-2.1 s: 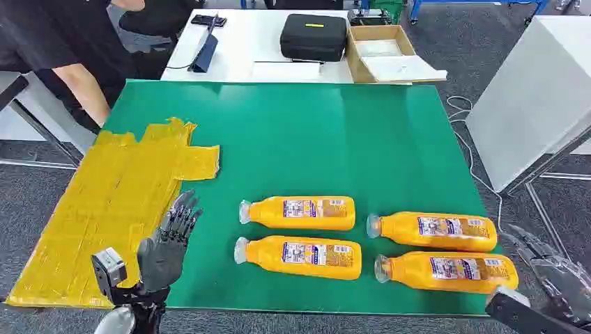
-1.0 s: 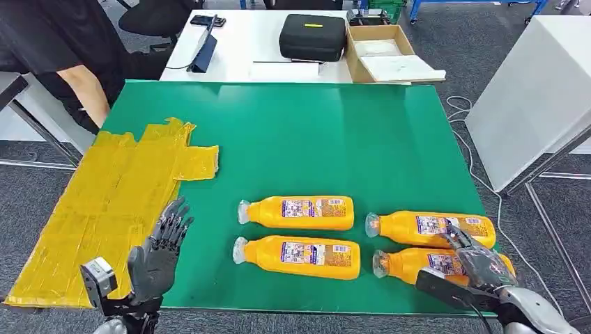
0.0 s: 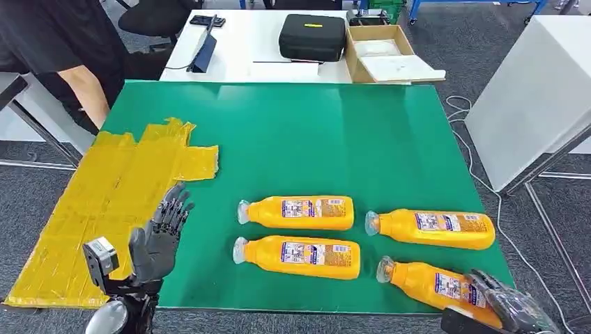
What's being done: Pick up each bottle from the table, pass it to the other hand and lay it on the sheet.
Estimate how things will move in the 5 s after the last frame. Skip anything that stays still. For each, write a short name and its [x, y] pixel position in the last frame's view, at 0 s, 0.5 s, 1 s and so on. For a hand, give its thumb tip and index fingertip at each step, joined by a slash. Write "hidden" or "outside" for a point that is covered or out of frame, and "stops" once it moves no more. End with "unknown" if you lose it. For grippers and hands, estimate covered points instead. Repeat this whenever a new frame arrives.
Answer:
orange detergent bottle: [445, 292] [452, 279] [450, 273] [444, 264] [444, 242] [465, 215] [486, 188] [423, 164] [306, 143] [235, 152] [195, 181]
orange detergent bottle: [434, 229] [434, 232] [428, 224] [418, 218] [414, 214] stops
left robot hand: [137, 230]/[175, 185] [118, 232]/[157, 186] [98, 236]/[137, 189] [91, 237]/[130, 189] [99, 233]/[132, 186] [121, 229]/[138, 179] [142, 224]/[144, 172] [174, 209]/[166, 159] [212, 188]/[199, 142] [214, 181]/[195, 134] [193, 184]/[166, 132]
right robot hand: [457, 312]/[464, 275] [476, 292]/[492, 249] [465, 286]/[480, 243] [453, 279]/[467, 242] [457, 263]/[467, 230] [486, 241]/[484, 197] [515, 219]/[501, 164] [452, 197]/[441, 144] [327, 175]/[330, 133] [258, 183]/[265, 145] [226, 211]/[231, 172]

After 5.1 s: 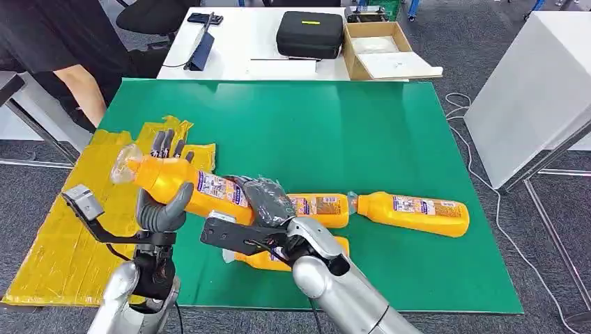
orange detergent bottle: [187, 187] [185, 190] [188, 193] [190, 201] [189, 210] [190, 213] [179, 215] [153, 205] [123, 185] [96, 161] [87, 135]
left robot hand: [188, 185]/[161, 132] [184, 188]/[154, 150] [178, 189]/[158, 159] [168, 194]/[163, 166] [162, 201]/[164, 174] [161, 204]/[163, 176] [143, 203]/[144, 179] [121, 190]/[113, 170] [105, 169]/[85, 151] [96, 146]/[58, 130] [125, 132]/[70, 113]
right robot hand: [220, 217]/[224, 177] [219, 221]/[224, 181] [223, 223]/[228, 181] [223, 230]/[224, 182] [223, 238]/[223, 184] [227, 241]/[227, 187] [267, 223]/[265, 163] [318, 217]/[315, 149] [361, 227]/[357, 153] [396, 236]/[392, 159] [398, 244]/[392, 169]

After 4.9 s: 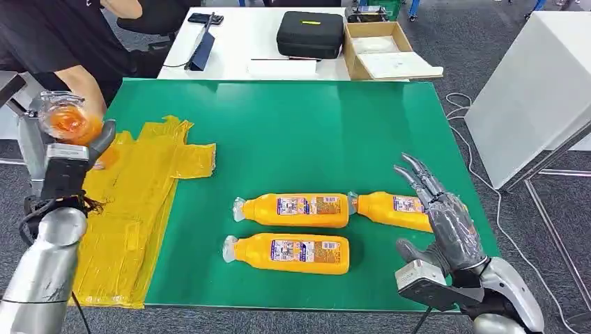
orange detergent bottle: [81, 130] [103, 150] [89, 157] [85, 170] [84, 169] [83, 169] [45, 137] [87, 75] [159, 54] [179, 58] [180, 58]
orange detergent bottle: [412, 213] [412, 213] [412, 213] [412, 213] [412, 213] [412, 213] [412, 213] [412, 213] [412, 215] [413, 219] [414, 225]
left robot hand: [111, 122]/[39, 103] [169, 172]/[168, 151] [178, 205]/[181, 176] [195, 204]/[182, 153] [196, 201]/[179, 150] [197, 197]/[177, 146] [108, 163]/[118, 124] [41, 153]/[66, 120] [34, 158]/[56, 122] [36, 151]/[57, 116] [39, 145]/[60, 111]
right robot hand: [400, 243]/[394, 167] [393, 253]/[385, 178] [397, 266]/[385, 191] [394, 264]/[382, 189] [390, 261]/[379, 186] [386, 257]/[375, 182] [400, 230]/[404, 174] [408, 209]/[421, 167] [402, 215]/[412, 178] [408, 228]/[418, 194] [421, 241]/[433, 208]
human hand on the left: outside outside outside outside outside [74, 154]/[63, 180] [46, 113]/[32, 132] [73, 43]/[75, 54] [138, 26]/[156, 38] outside outside

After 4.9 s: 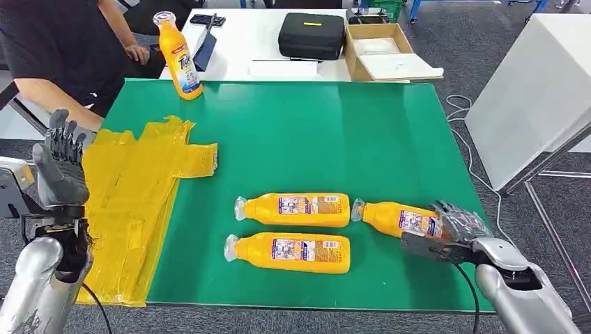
orange detergent bottle: [414, 224] [414, 229] [399, 227] [371, 185] [342, 143] [308, 120] [242, 136] [173, 157] [159, 163] [159, 172] [163, 179]
orange detergent bottle: [295, 209] [295, 209] [284, 209] stops
left robot hand: [39, 145]/[60, 111] [38, 146]/[60, 113] [35, 160]/[60, 125] [85, 165]/[97, 127] [135, 170]/[134, 128] [177, 173]/[171, 128] [196, 170]/[192, 126] [195, 166]/[182, 122] [188, 167]/[166, 122] [175, 169]/[160, 134] [170, 172]/[161, 141]
right robot hand: [420, 240]/[431, 206] [425, 247]/[440, 219] [411, 246]/[427, 216] [392, 210]/[401, 174] [373, 174]/[375, 132] [345, 153]/[344, 110] [278, 165]/[282, 125] [211, 183]/[220, 144] [198, 189]/[209, 154] [197, 199]/[208, 163] [205, 209]/[211, 168]

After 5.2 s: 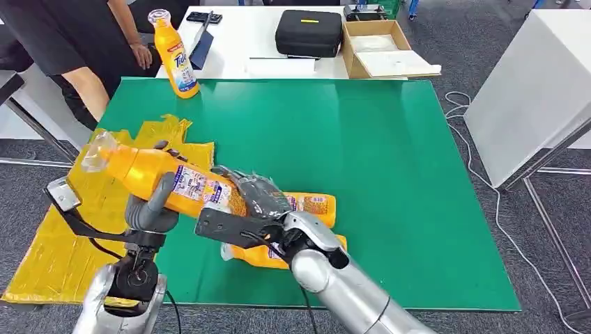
orange detergent bottle: [166, 181] [135, 187] [110, 167] [112, 153] [134, 171] [142, 179] [153, 177] [153, 171] [64, 176] [35, 107] [87, 61]
left robot hand: [170, 173]/[163, 142] [124, 173]/[118, 144] [123, 171]/[116, 131] [148, 175]/[149, 128] [166, 192]/[176, 156] [172, 203]/[181, 163] [179, 204]/[171, 159] [132, 182]/[105, 139] [58, 164]/[24, 120] [44, 158]/[6, 120] [42, 151]/[6, 118]
right robot hand: [211, 212]/[212, 169] [268, 184]/[276, 142] [324, 174]/[331, 127] [360, 177]/[363, 128] [352, 188]/[352, 137] [341, 199]/[339, 146] [323, 232]/[317, 171] [302, 269]/[288, 199] [300, 284]/[286, 221] [307, 293]/[297, 234] [311, 288]/[308, 235]
human hand on the left: outside outside outside outside outside outside outside [108, 139]/[102, 161] [81, 147]/[66, 167] [61, 103]/[64, 119] [90, 67]/[105, 78]

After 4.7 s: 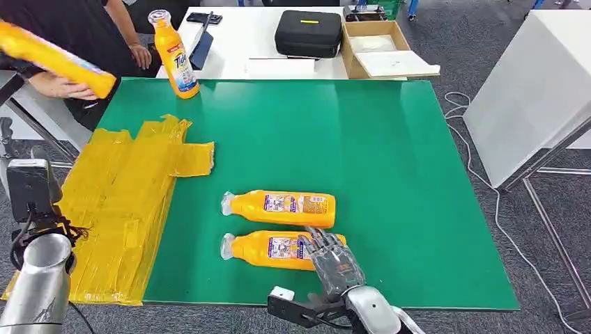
orange detergent bottle: [54, 58] [109, 64] [154, 68] stops
orange detergent bottle: [287, 251] [290, 254] [293, 254] [292, 245] [292, 240] [288, 176] [292, 166] [280, 140] [246, 152] [228, 153] [204, 171]
left robot hand: [42, 152]/[5, 120] [43, 150]/[7, 117] [45, 147]/[10, 114] [46, 143]/[12, 111] [46, 141]/[16, 110] [36, 150]/[44, 129] [39, 152]/[47, 129] [98, 155]/[114, 137] [176, 182]/[192, 152] [197, 177]/[186, 150] [186, 171]/[161, 137]
right robot hand: [309, 295]/[300, 237] [312, 284]/[313, 233] [313, 273]/[324, 229] [309, 266]/[321, 227] [307, 261]/[319, 225] [331, 203]/[325, 169] [337, 192]/[330, 156] [319, 163]/[320, 131] [278, 172]/[284, 142] [258, 179]/[269, 150] [232, 199]/[247, 167]
human hand on the left: [72, 76]/[90, 89] [101, 61]/[114, 72] [125, 50]/[133, 58] outside outside outside outside outside outside outside outside

